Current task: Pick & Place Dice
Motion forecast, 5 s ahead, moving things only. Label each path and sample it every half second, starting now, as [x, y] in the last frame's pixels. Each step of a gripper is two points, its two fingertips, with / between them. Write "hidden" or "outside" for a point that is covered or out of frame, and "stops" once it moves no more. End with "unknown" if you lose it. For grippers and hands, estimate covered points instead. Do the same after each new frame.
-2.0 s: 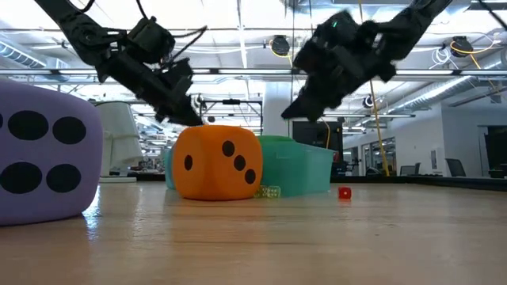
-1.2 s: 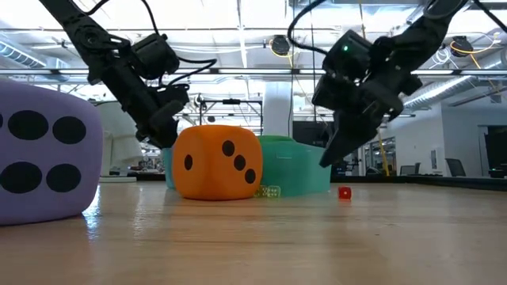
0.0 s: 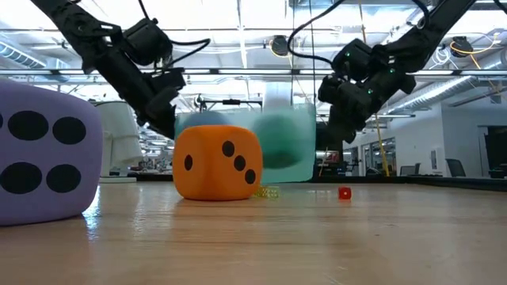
translucent teal plastic bin: [245, 145] [242, 169] stops
large green foam die: [277, 142] [275, 165] stops
robot's left gripper: [186, 142]/[186, 142] [185, 147]/[185, 147] [171, 102]/[171, 102] [151, 122]/[151, 121] [152, 121]/[151, 120] [152, 121]/[152, 120] [152, 121]/[152, 120] [152, 121]/[152, 120] [152, 120]/[152, 120] [158, 107]/[158, 107] [163, 89]/[163, 88]
robot's right gripper: [313, 145]/[313, 145] [313, 151]/[313, 151] [335, 99]/[335, 99] [360, 61]/[360, 61] [361, 59]/[361, 59] [359, 45]/[359, 45] [356, 42]/[356, 42] [342, 66]/[342, 66] [337, 69]/[337, 69] [331, 66]/[331, 66] [325, 92]/[325, 92]

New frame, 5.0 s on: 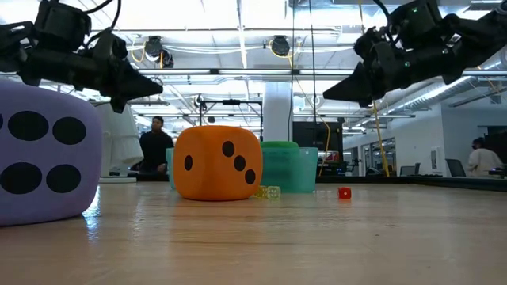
robot's left gripper: [163, 89]/[163, 88] [162, 71]/[162, 70] [164, 69]/[164, 69] [144, 42]/[144, 41] [147, 74]/[147, 73] [144, 82]/[143, 81] [140, 87]/[140, 86] stops
robot's right gripper: [325, 92]/[325, 92] [324, 93]/[324, 93] [324, 93]/[324, 93] [313, 68]/[313, 71] [252, 70]/[254, 79] [213, 84]/[206, 101] [214, 87]/[197, 95] [217, 121]/[193, 129] [217, 118]/[189, 125] [200, 118]/[185, 120] [188, 128]/[200, 134]

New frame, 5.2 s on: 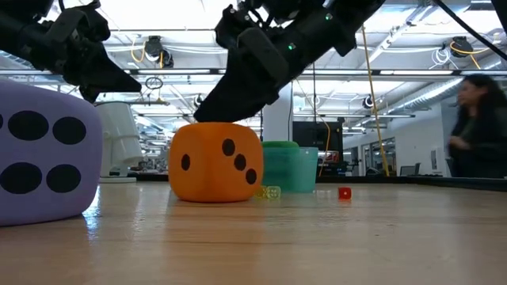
large orange foam die: [215, 162] [215, 162] [215, 162] [216, 162] [216, 149] [212, 86] [228, 93] [246, 125] [247, 126] [248, 127] [256, 120]
large green foam die: [275, 165] [275, 165] [275, 165] [275, 165] [275, 165] [275, 165] [275, 165] [273, 165] [269, 163] stops
robot's left gripper: [139, 87]/[139, 86] [137, 88]/[136, 87] [135, 94]/[134, 93] stops
robot's right gripper: [184, 117]/[198, 125] [230, 112]/[216, 106] [238, 97]/[202, 96] [225, 130]/[192, 133] [225, 150]/[185, 148] [203, 84]/[185, 95] [239, 65]/[252, 69] [242, 119]/[255, 118] [245, 114]/[256, 113] [250, 129]/[261, 127] [262, 125]/[271, 126]

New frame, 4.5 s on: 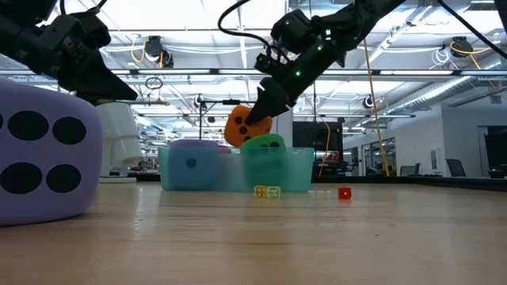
large orange foam die: [248, 127] [256, 120] [258, 119] [251, 126] [249, 127] [248, 126] [248, 126] [253, 125] [256, 146] [255, 162] [254, 163]
translucent teal plastic bin: [236, 169] [236, 169] [236, 169] [236, 169] [236, 169] [236, 169] [236, 169] [239, 169] [246, 169] stops
large green foam die: [265, 161] [268, 163] [270, 164] [269, 163] [269, 164] [270, 164] [271, 165] [277, 164] [282, 164] stops
large purple foam die: [194, 165] [194, 165] [194, 165] [194, 165] [194, 165] [194, 165] [194, 165] [198, 164] [209, 164] [215, 165] [215, 165]
robot's left gripper: [134, 96]/[134, 94] [135, 95]/[134, 93] [135, 94]/[135, 93] [135, 93]/[135, 92] [135, 93]/[135, 92] [139, 87]/[139, 85] [205, 94]/[205, 94] [256, 108]/[256, 108] [254, 128]/[254, 128] [255, 124]/[255, 123] [211, 50]/[211, 50]
robot's right gripper: [250, 129]/[261, 127] [262, 125]/[271, 126] [259, 100]/[268, 103] [255, 134]/[261, 131] [251, 134]/[257, 133] [257, 139]/[262, 138] [256, 138]/[259, 136] [257, 138]/[257, 135] [257, 110]/[256, 110] [256, 91]/[256, 93] [293, 41]/[289, 55]

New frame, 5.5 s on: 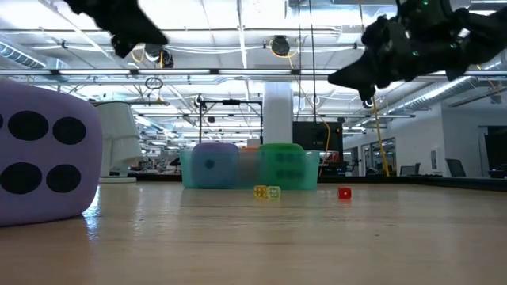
large green foam die: [281, 165] [281, 165] [281, 165] [281, 165] [281, 165] [281, 165] [270, 164] [259, 164] stops
robot's left gripper: [165, 41]/[165, 41] [142, 60]/[142, 59] [126, 21]/[126, 20] [135, 31]/[135, 31] [143, 125]/[143, 125] [152, 160]/[153, 161] [171, 179]/[171, 179] [176, 179]/[176, 179] [172, 174]/[172, 174] [163, 138]/[163, 138] [138, 75]/[138, 75]
robot's right gripper: [330, 74]/[330, 74] [338, 84]/[338, 84] [341, 78]/[341, 78] [343, 99]/[343, 99] [308, 127]/[308, 127] [304, 155]/[304, 155] [297, 157]/[297, 157] [282, 165]/[282, 165] [285, 158]/[285, 158] [300, 131]/[300, 131] [327, 64]/[327, 64]

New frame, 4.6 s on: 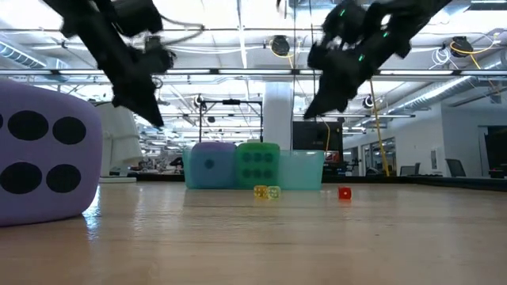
large purple foam die: [29, 153] [29, 153] [29, 153] [29, 153] [33, 153] [99, 158] stops
robot's left gripper: [162, 126]/[162, 126] [133, 72]/[133, 72] [142, 42]/[124, 23] outside outside [45, 119]/[44, 118] [130, 10]/[128, 7] [145, 38]/[124, 20] [162, 46]/outside [142, 115]/[59, 95] [130, 121]/[46, 104]
robot's right gripper: [302, 116]/[302, 116] [335, 70]/[335, 70] [351, 90]/[351, 90] [352, 90]/[352, 90] [351, 87]/[351, 87] [352, 86]/[352, 86] [352, 86]/[352, 86] [353, 90]/[353, 90] [353, 91]/[353, 91] stops

